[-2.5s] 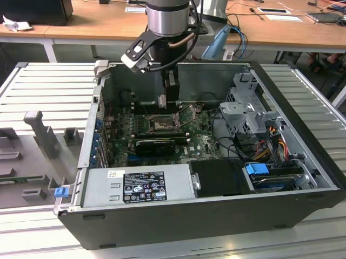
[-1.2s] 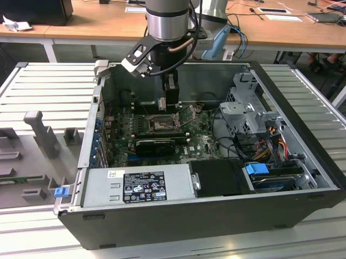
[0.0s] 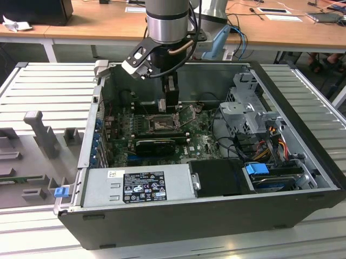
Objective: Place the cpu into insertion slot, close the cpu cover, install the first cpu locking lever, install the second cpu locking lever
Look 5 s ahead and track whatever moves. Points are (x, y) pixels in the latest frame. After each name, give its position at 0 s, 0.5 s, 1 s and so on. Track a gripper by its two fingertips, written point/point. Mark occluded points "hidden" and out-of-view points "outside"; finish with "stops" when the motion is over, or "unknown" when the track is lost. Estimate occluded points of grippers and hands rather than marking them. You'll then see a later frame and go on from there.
square CPU chip: (168, 108) (168, 108) (168, 110) (167, 111) (166, 113) (165, 115) (165, 117) (164, 119) (164, 120) stops
gripper: (170, 113)/(169, 101) (170, 113)/(169, 101) (170, 114)/(169, 102) (170, 116)/(168, 104) (169, 118)/(167, 106) (168, 120)/(166, 109) (167, 123)/(166, 111) (167, 124)/(165, 113) (167, 125)/(165, 113) stops

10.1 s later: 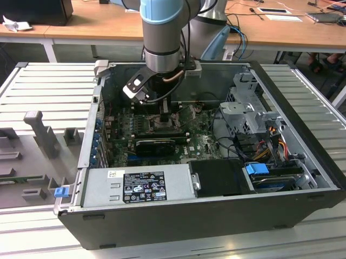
gripper: (165, 122)/(164, 121) (165, 121)/(164, 120) (170, 121)/(170, 120) (170, 119)/(170, 118) (171, 116)/(170, 114) (171, 113)/(171, 111) (176, 112)/(175, 111) (180, 112)/(179, 111) (180, 110)/(180, 108) (185, 109)/(184, 108) (189, 109)/(188, 108)

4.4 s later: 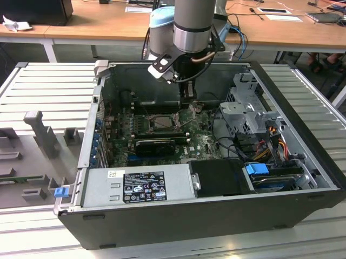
gripper: (183, 109)/(183, 108) (188, 109)/(188, 108) (190, 109)/(190, 108) (193, 110)/(193, 108) (197, 111)/(197, 109) (200, 111)/(199, 109) (201, 112)/(201, 110) (202, 113)/(201, 112) (198, 113)/(198, 112) (197, 113)/(196, 111) (194, 113)/(194, 111)

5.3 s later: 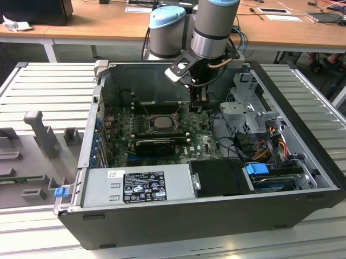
metal CPU socket cover: (182, 114) (180, 114) (179, 114) (177, 114) (176, 114) (174, 115) (167, 120) (164, 122) stops
gripper: (193, 113)/(192, 111) (190, 113)/(190, 111) (188, 113)/(187, 111) (187, 113)/(186, 111) (186, 113)/(185, 111) (183, 113)/(183, 111) (181, 113)/(181, 112) (177, 115)/(176, 114) (173, 117)/(172, 115) (170, 117)/(170, 115) (165, 117)/(165, 115)

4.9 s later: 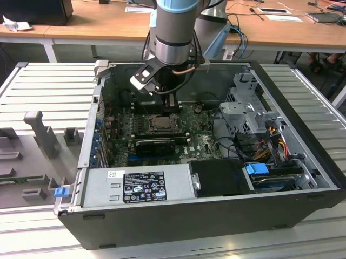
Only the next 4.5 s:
gripper: (166, 117)/(166, 115) (164, 117)/(164, 116) (163, 117)/(163, 116) (163, 117)/(163, 115) (163, 115)/(163, 114) (163, 115)/(163, 113) (163, 114)/(163, 112) (164, 112)/(163, 110) (164, 110)/(163, 109) (164, 109)/(163, 107)

